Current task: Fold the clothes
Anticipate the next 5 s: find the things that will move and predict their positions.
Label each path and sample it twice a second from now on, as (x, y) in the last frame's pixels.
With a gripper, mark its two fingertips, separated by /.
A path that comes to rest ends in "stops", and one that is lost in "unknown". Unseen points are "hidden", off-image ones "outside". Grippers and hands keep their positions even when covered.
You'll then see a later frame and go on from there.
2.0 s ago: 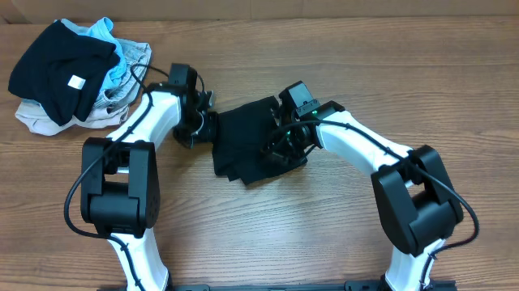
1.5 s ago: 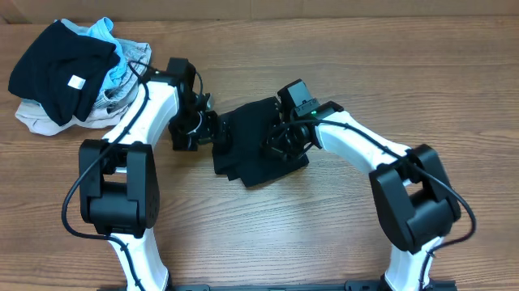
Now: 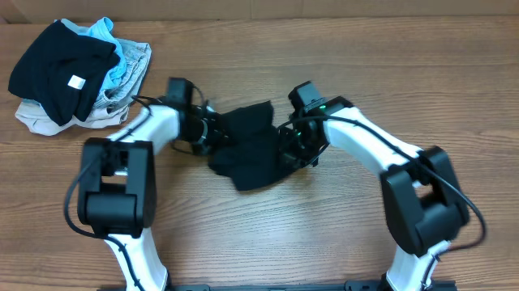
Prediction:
black folded garment: (253, 147) (152, 99) (52, 52) (67, 58) (74, 64) (71, 67) stops
robot's left gripper: (232, 144)/(235, 142) (151, 53)/(154, 50) (28, 43)/(30, 39) (59, 31)/(60, 27) (39, 76)/(58, 46) (18, 92)/(46, 61) (64, 29)/(121, 28) (121, 58)/(184, 70) (115, 58)/(179, 68) stops
robot's right gripper: (278, 163)/(281, 164) (290, 133)/(297, 134) (291, 132)/(297, 134) (291, 132)/(297, 134) (291, 132)/(297, 134) (291, 132)/(297, 134) (306, 106)/(319, 107) (369, 76)/(415, 84) (367, 87)/(412, 95) (412, 87)/(474, 85) (375, 146)/(424, 141)

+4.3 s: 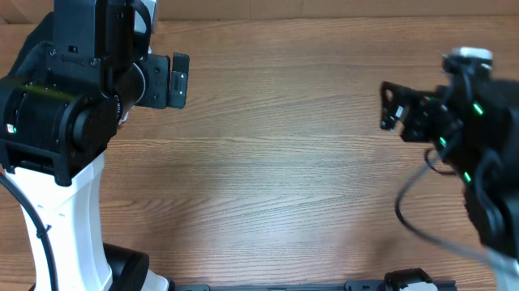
robot's left gripper: (115, 58)/(179, 68) (115, 58)/(179, 68) (115, 58)/(179, 68) (115, 58)/(179, 68) (115, 58)/(179, 68) (115, 58)/(179, 68) (93, 40)/(161, 43) (65, 103)/(130, 98) (86, 165)/(142, 158) (114, 171)/(160, 164) (122, 175)/(166, 169)
robot's right gripper: (387, 88)/(440, 90) (386, 122)/(440, 117) (374, 162)/(419, 157) (371, 166)/(415, 162) stops

